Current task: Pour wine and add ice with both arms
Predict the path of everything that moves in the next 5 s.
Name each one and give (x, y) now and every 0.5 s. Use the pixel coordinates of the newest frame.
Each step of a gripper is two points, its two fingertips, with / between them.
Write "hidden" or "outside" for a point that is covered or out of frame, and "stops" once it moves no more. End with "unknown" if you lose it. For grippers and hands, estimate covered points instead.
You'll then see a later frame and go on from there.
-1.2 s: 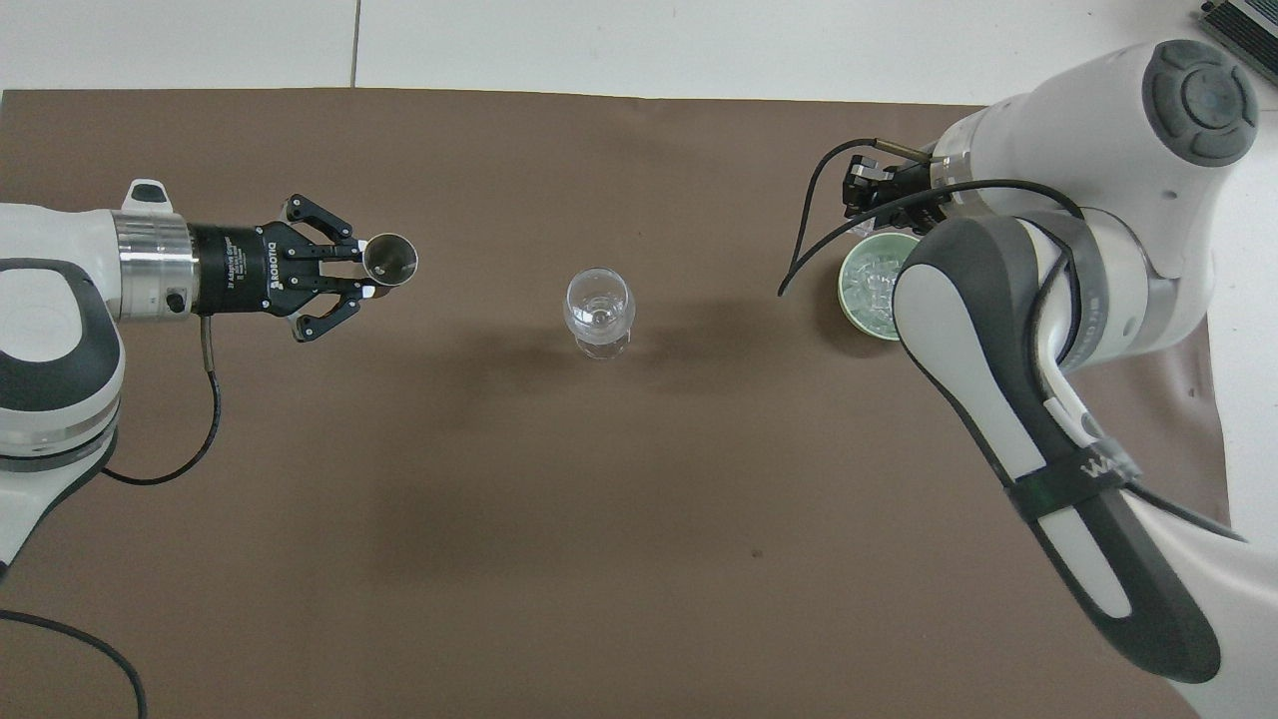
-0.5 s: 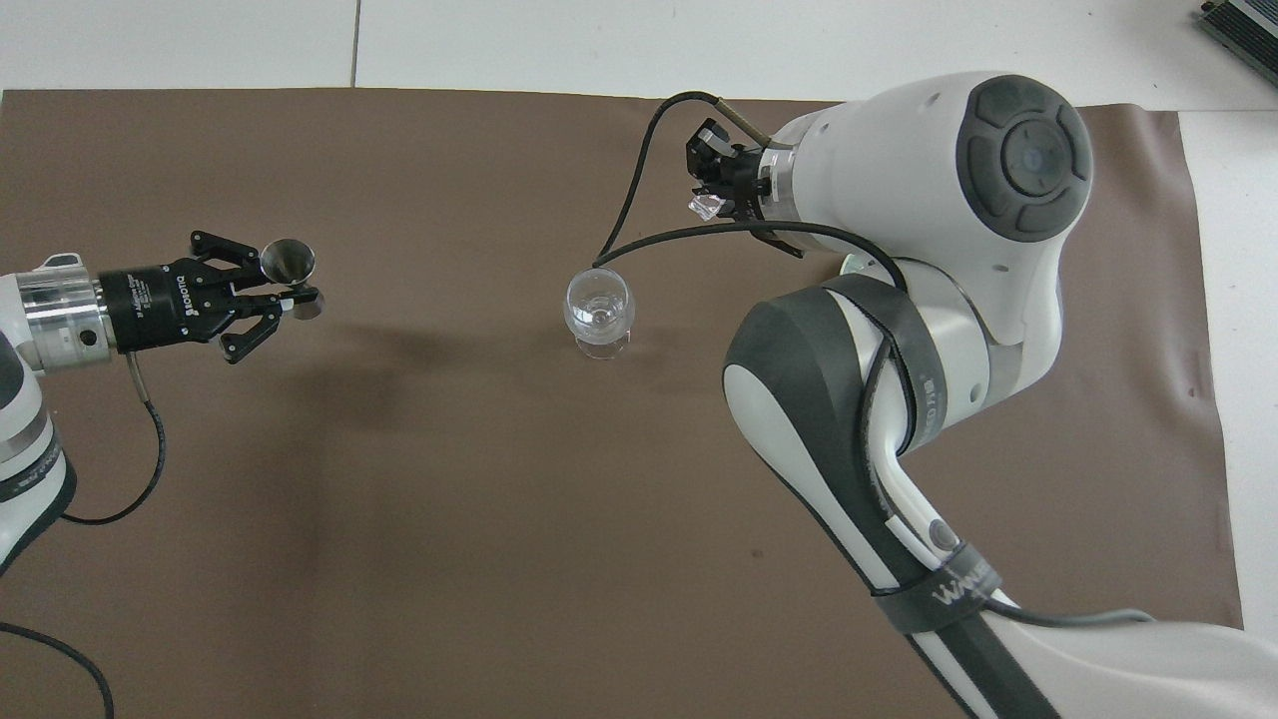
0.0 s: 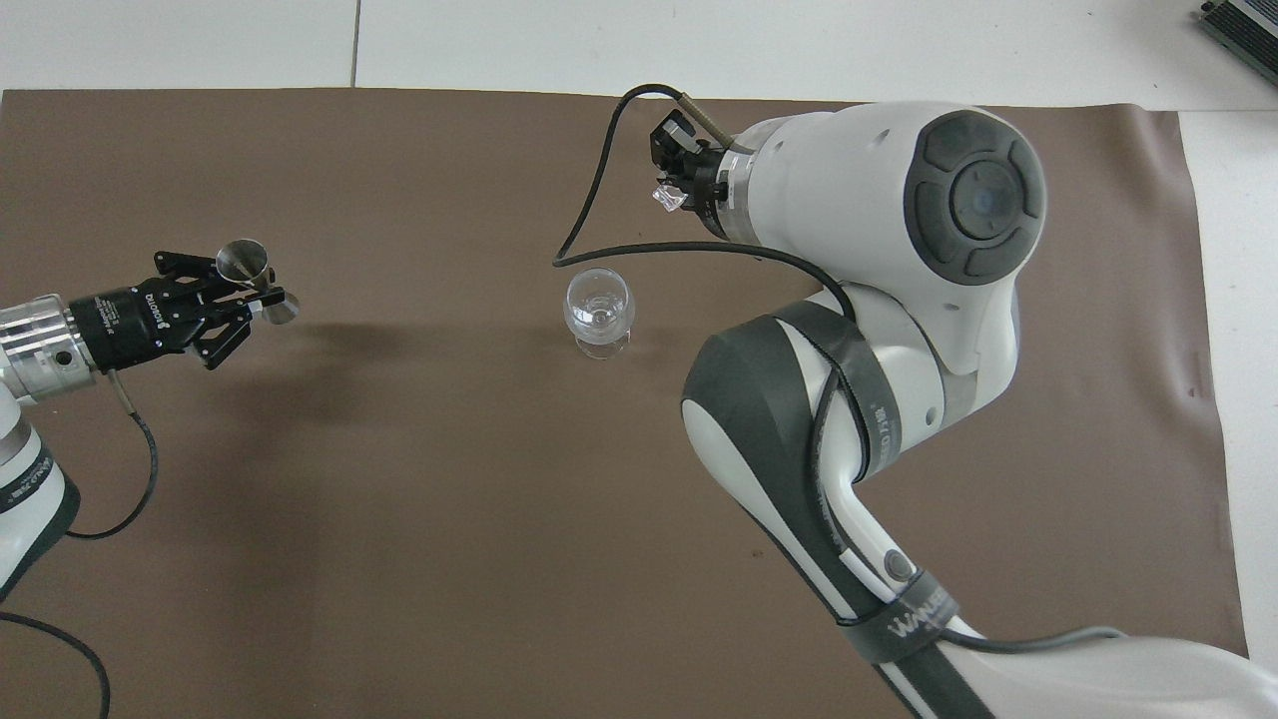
steel jigger: (256, 278) (265, 302) (261, 306) stops
clear ice cube: (667, 196) (611, 288) (607, 291) (596, 297) (594, 304) stops
robot's left gripper: (269, 278)/(277, 293) (277, 290)/(286, 304) (272, 293)/(281, 307) (277, 297)/(285, 310) (276, 297)/(284, 311) (275, 298)/(283, 311) (259, 286)/(287, 331) (251, 287)/(281, 352) (221, 284)/(236, 355) (169, 254)/(165, 330) (152, 202)/(121, 278)
robot's right gripper: (639, 220)/(618, 202) (641, 274)/(618, 259) (635, 277)/(612, 263) (618, 283)/(595, 269) (608, 287)/(586, 274) (612, 290)/(590, 277) (612, 290)/(590, 277) (616, 292)/(588, 275) (634, 294)/(605, 278) (848, 316)/(790, 301) (1137, 398)/(1053, 395)

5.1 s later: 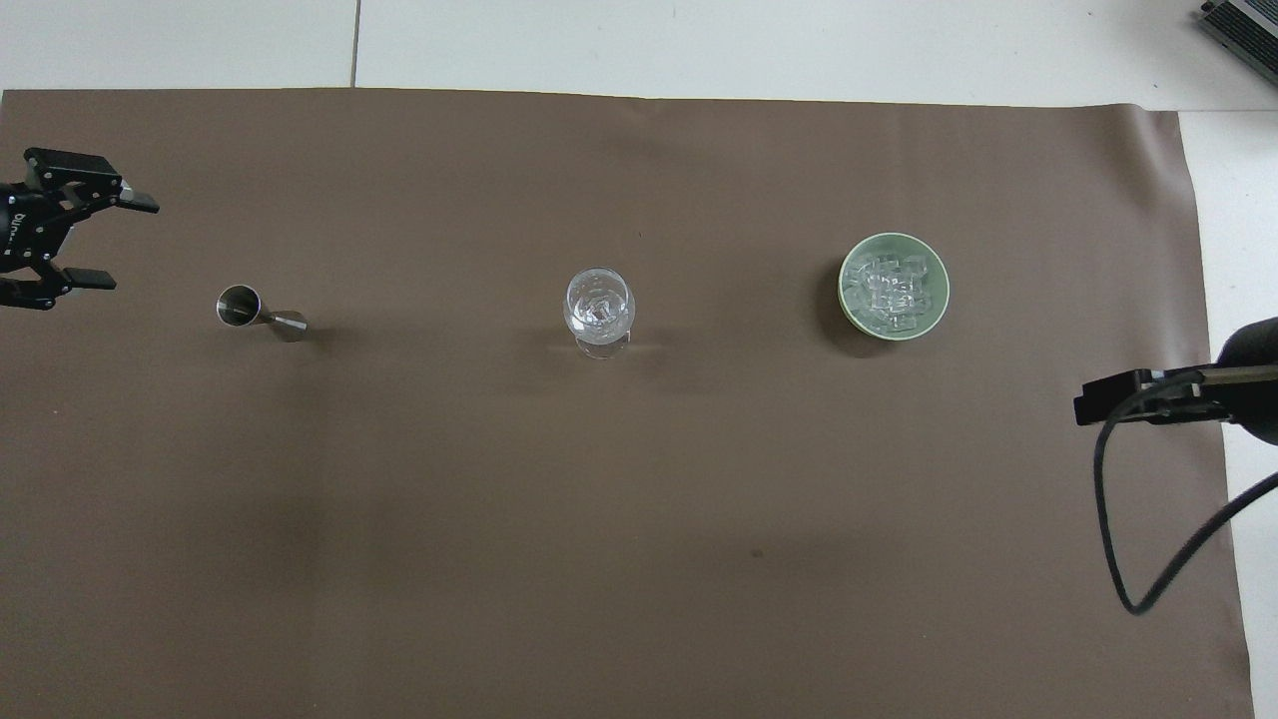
robot's left gripper: (149, 201)/(115, 274) (123, 219)/(56, 269) (124, 252)/(31, 272) (132, 294)/(25, 294) (153, 319)/(45, 314) (139, 349)/(29, 343) (116, 347)/(3, 343) (89, 359)/outside (121, 365)/(5, 358) (138, 366)/(23, 357) (127, 357)/(10, 358)
robot's right gripper: (1158, 407)/(1074, 407) (1241, 406)/(1151, 415) (1254, 397)/(1148, 407) (1249, 395)/(1143, 407) (1270, 378)/(1168, 398) outside/(1180, 390) outside/(1192, 385) outside/(1197, 385) stops

